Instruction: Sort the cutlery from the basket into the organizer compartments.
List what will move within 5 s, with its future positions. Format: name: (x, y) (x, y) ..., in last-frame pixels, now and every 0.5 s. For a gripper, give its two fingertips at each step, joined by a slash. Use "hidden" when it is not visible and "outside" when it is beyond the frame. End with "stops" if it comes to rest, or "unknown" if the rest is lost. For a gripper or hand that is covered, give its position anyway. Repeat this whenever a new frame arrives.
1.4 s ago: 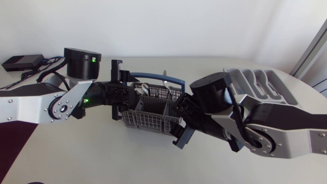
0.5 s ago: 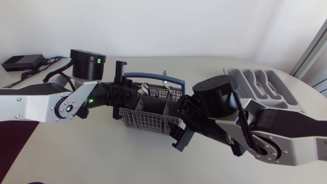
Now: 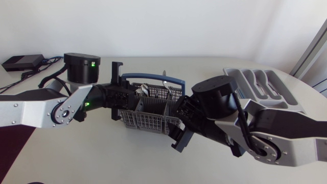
large metal spoon: (137, 101) (133, 98) (129, 96) (124, 94) (134, 90) (149, 87) (145, 85) (146, 86) (146, 87) (194, 69) (248, 68)
robot's left gripper: (138, 91)/(138, 92) (133, 84)/(133, 84) (123, 83)/(123, 83) (116, 90)/(116, 91) (123, 82)/(123, 82) (135, 79)/(135, 79) (131, 78)/(131, 78) (131, 75)/(131, 75) (128, 71)/(135, 71) (111, 48)/(125, 49) (110, 60)/(126, 64)
robot's right gripper: (168, 124)/(180, 106) (166, 126)/(177, 107) (163, 125)/(176, 105) (162, 121)/(175, 100) (159, 116)/(174, 93) (155, 104)/(171, 84) (150, 91)/(158, 81) (150, 85)/(152, 82) (151, 89)/(152, 88) (188, 79)/(189, 78) (248, 75)/(249, 75)

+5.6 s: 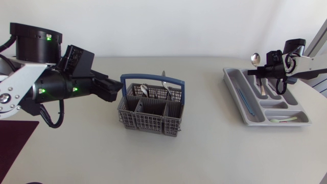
large metal spoon: (258, 72) (258, 78) (258, 84) stops
large metal spoon: (167, 89) (167, 89) (167, 89) (167, 89) (167, 89) (170, 89) (172, 91) (174, 98) (174, 101) stops
robot's left gripper: (109, 81)/(124, 89) (108, 95)/(123, 105) (108, 106)/(121, 117) (110, 113)/(119, 121) (116, 123)/(118, 125) (123, 125)/(124, 125) (127, 111)/(127, 111) (134, 97)/(134, 97) (126, 96)/(126, 96) (124, 112)/(124, 112) (134, 131)/(134, 131)
robot's right gripper: (255, 74)/(255, 74) (249, 85)/(249, 85) (247, 83)/(257, 83) (221, 81)/(231, 79) (195, 86)/(201, 84) (184, 89)/(184, 89) (185, 99)/(185, 99) (180, 112)/(180, 112) (184, 113)/(184, 113) (189, 87)/(189, 87) (181, 79)/(182, 79)

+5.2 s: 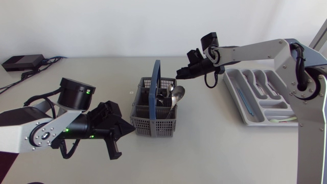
gray cutlery basket with blue handle: (154, 106) (153, 105) (151, 104) (150, 103) (150, 102) (147, 102) (142, 102) (142, 102) (142, 102) (139, 103) (136, 104)
large metal spoon: (174, 101) (173, 100) (171, 99) (170, 99) (170, 98) (166, 98) (159, 99) (159, 99) (159, 99) (157, 101) (153, 101)
robot's left gripper: (135, 133)/(135, 133) (131, 136)/(131, 136) (138, 137)/(138, 137) (128, 125)/(128, 125) (128, 123)/(128, 123) (126, 123)/(126, 123) (116, 116)/(116, 116) (109, 119)/(109, 119) (118, 126)/(118, 126) (120, 127)/(120, 127) (113, 124)/(113, 124)
robot's right gripper: (176, 78)/(176, 78) (173, 90)/(173, 90) (175, 88)/(175, 88) (179, 80)/(179, 80) (175, 76)/(175, 76) (171, 87)/(172, 87) (167, 97)/(167, 97) (170, 90)/(170, 90) (173, 79)/(173, 79) (166, 81)/(166, 81) (163, 91)/(163, 91)

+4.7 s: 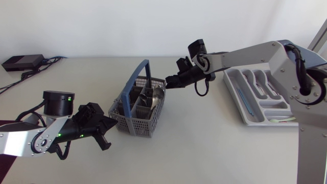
gray cutlery basket with blue handle: (137, 104) (135, 103) (135, 103) (135, 103) (135, 101) (135, 101) (135, 100) (130, 101) (138, 113) (143, 119) (144, 120)
large metal spoon: (155, 102) (152, 101) (152, 101) (152, 101) (152, 99) (152, 98) (150, 99) (136, 103) (141, 119) (145, 127) (146, 127)
robot's left gripper: (118, 126)/(118, 126) (110, 125)/(110, 125) (109, 125)/(109, 125) (107, 127)/(107, 127) (106, 128)/(106, 128) (106, 128)/(106, 128) (106, 129)/(106, 129) (106, 129)/(106, 129) (106, 129)/(106, 129) (106, 130)/(106, 130) (110, 130)/(110, 130)
robot's right gripper: (166, 88)/(166, 88) (166, 87)/(166, 87) (154, 74)/(158, 73) (144, 77)/(149, 74) (140, 78)/(146, 74) (147, 73)/(152, 70) (140, 71)/(145, 68) (143, 74)/(144, 73) (158, 88)/(159, 87) (171, 96)/(176, 92) (185, 100)/(187, 98)

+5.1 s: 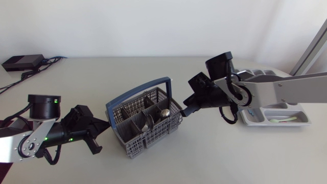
gray cutlery basket with blue handle: (145, 120) (153, 111) (159, 103) (154, 103) stops
large metal spoon: (146, 127) (147, 116) (150, 107) (145, 107) (145, 107) (145, 107) (145, 107) (145, 107) (145, 107) (144, 107) (141, 103)
robot's left gripper: (112, 128)/(112, 128) (125, 111)/(125, 111) (133, 98)/(133, 98) (126, 104)/(126, 104) (116, 106)/(116, 106) (133, 102)/(134, 103) (143, 98)/(144, 99) (139, 103)/(147, 109) (143, 101)/(149, 105) (146, 102)/(148, 104) (144, 103)/(144, 103)
robot's right gripper: (184, 104)/(185, 103) (185, 106)/(186, 106) (188, 104)/(189, 104) (188, 103)/(188, 102) (195, 98)/(196, 97) (195, 101)/(201, 98) (197, 101)/(203, 97) (198, 103)/(204, 99) (198, 107)/(205, 103) stops

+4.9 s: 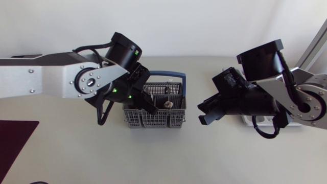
large metal spoon: (143, 106) (132, 87) (138, 83) (151, 85) (175, 96) (180, 106) (182, 108) (182, 111) (186, 119) (215, 97) (243, 72)
robot's left gripper: (146, 103)/(146, 103) (136, 88)/(136, 88) (129, 72)/(129, 72) (152, 85)/(152, 85) (176, 98)/(176, 98) (180, 108)/(180, 108) (181, 111)/(181, 111) (182, 114)/(182, 114) (176, 102)/(177, 113) (151, 75)/(162, 91) (141, 88)/(156, 105)
robot's right gripper: (198, 108)/(204, 104) (193, 109)/(200, 104) (191, 102)/(198, 96) (191, 102)/(197, 93) (187, 116)/(192, 106) (186, 128)/(188, 117) (183, 130)/(183, 120) (180, 132)/(180, 128) (183, 138)/(183, 138) (214, 107)/(214, 107) (244, 80)/(244, 80)

